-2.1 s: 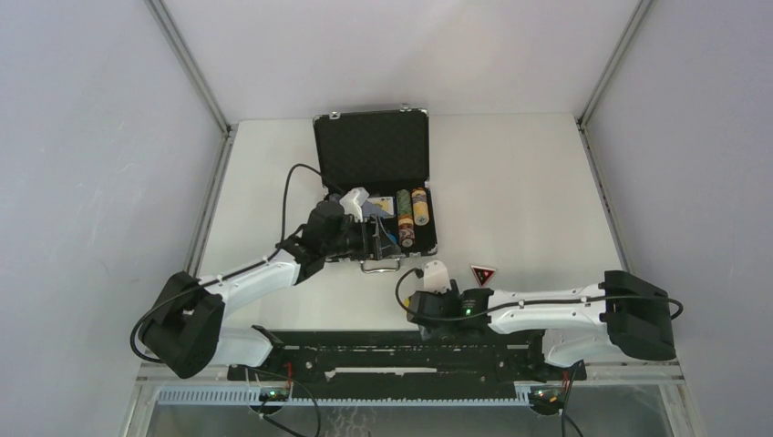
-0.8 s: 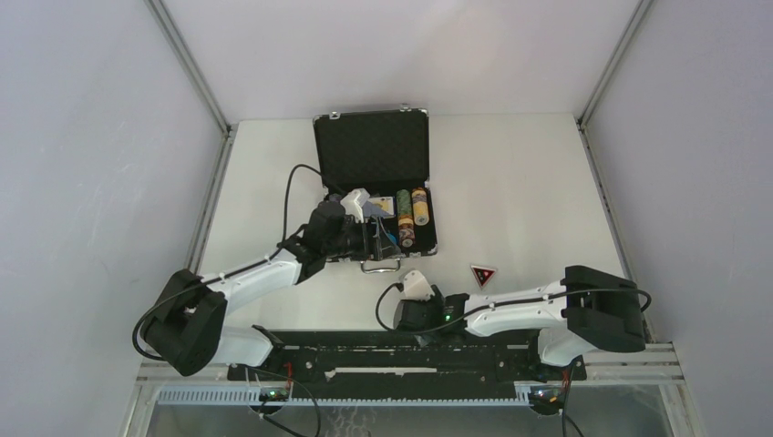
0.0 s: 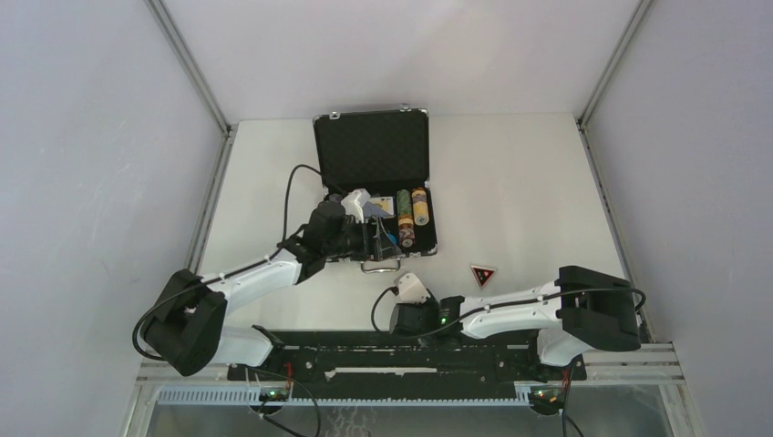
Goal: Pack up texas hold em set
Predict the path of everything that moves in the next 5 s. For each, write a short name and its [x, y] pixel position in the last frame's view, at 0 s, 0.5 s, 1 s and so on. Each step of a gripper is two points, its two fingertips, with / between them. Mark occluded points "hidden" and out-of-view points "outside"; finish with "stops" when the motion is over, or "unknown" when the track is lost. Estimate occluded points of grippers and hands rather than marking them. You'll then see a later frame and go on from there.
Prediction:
robot's right gripper: [423, 329]/[435, 319] [423, 328]/[436, 319] [425, 320]/[436, 313] [432, 305]/[439, 302] [433, 308]/[433, 308] [430, 315]/[430, 315] [427, 323]/[427, 323] [427, 325]/[427, 325] [429, 327]/[429, 327] [419, 325]/[438, 314] [419, 329]/[438, 314]

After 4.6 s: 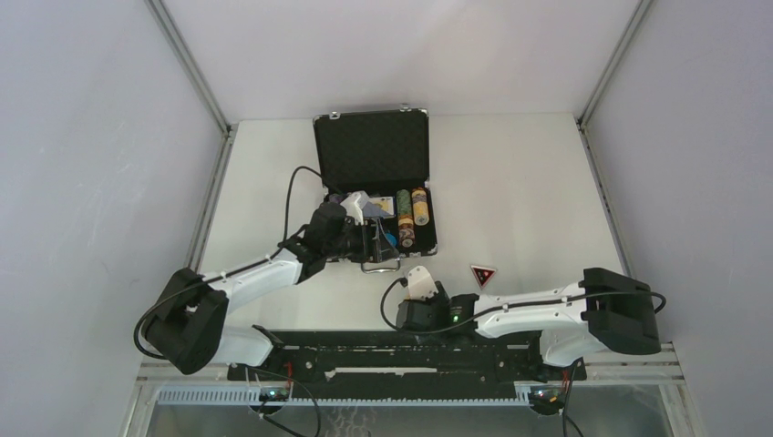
robot's right gripper: [419, 325]/[440, 313] [420, 329]/[439, 315] [421, 329]/[435, 317] [422, 329]/[434, 319] [422, 328]/[434, 318] [428, 318]/[433, 314] [431, 310]/[435, 308] [430, 315]/[430, 315] [425, 322]/[425, 322] [419, 324]/[419, 324] [415, 306]/[433, 296]

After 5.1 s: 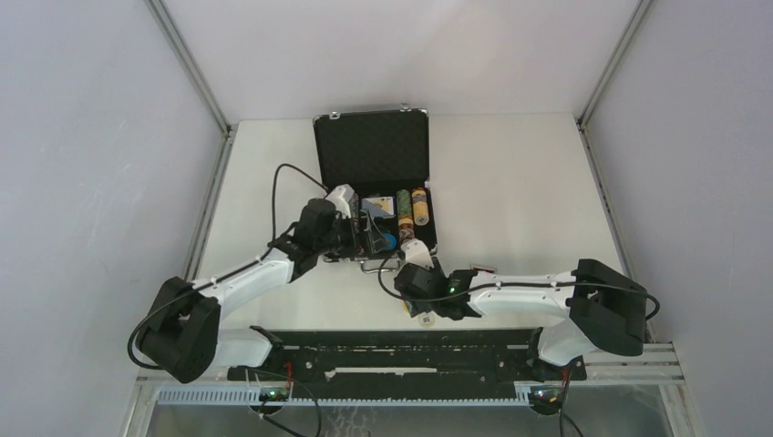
yellow round button: [412, 305] hidden hidden hidden hidden hidden hidden hidden [385, 240] stops
robot's left gripper: [364, 244]/[389, 243] [361, 243]/[386, 241] [362, 244]/[387, 242] [362, 244]/[387, 242] [362, 244]/[387, 242] [361, 243]/[386, 241] [334, 241]/[359, 233] [330, 237]/[355, 229] [330, 238]/[355, 229] [335, 237]/[361, 230] [350, 246]/[377, 243]
robot's right gripper: [411, 302]/[433, 291] [399, 310]/[421, 295] [404, 311]/[423, 299] [405, 311]/[421, 300] [405, 301]/[421, 291] [399, 272]/[416, 263] [387, 245]/[403, 235] [376, 239]/[391, 230] [376, 230]/[397, 217] [441, 258]/[472, 250] [441, 286]/[470, 279]

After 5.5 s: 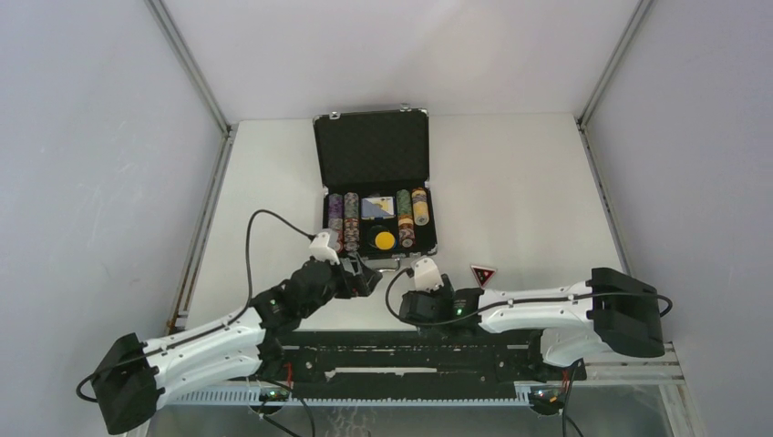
robot's right gripper: [421, 317]/[444, 306] [434, 306]/[435, 306] [436, 312]/[437, 311] [432, 318]/[433, 317] [424, 311]/[445, 303] [414, 336]/[437, 317] [415, 336]/[434, 317] [415, 331]/[432, 315] stops

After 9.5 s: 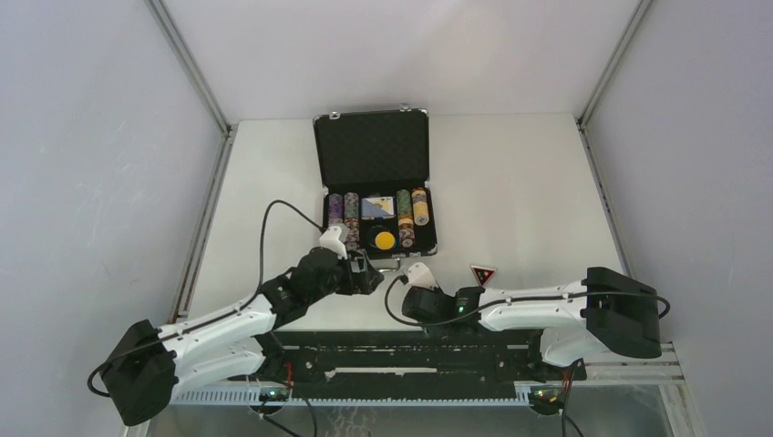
robot's left gripper: [357, 274]/[382, 276] [384, 285]/[402, 289] [397, 295]/[411, 295] [405, 293]/[416, 290] [408, 293]/[419, 289] [413, 291]/[423, 287] [416, 296]/[425, 293] [421, 300]/[428, 298] [424, 301]/[428, 299] [432, 304]/[432, 304] [420, 288]/[425, 288]
robot's right gripper: [425, 321]/[437, 312] [428, 315]/[440, 306] [424, 307]/[436, 298] [423, 306]/[435, 296] [422, 305]/[434, 295] [418, 303]/[430, 293] [419, 303]/[431, 293] [420, 306]/[432, 296] [421, 306]/[432, 296] [423, 308]/[433, 299] [426, 289]/[442, 281]

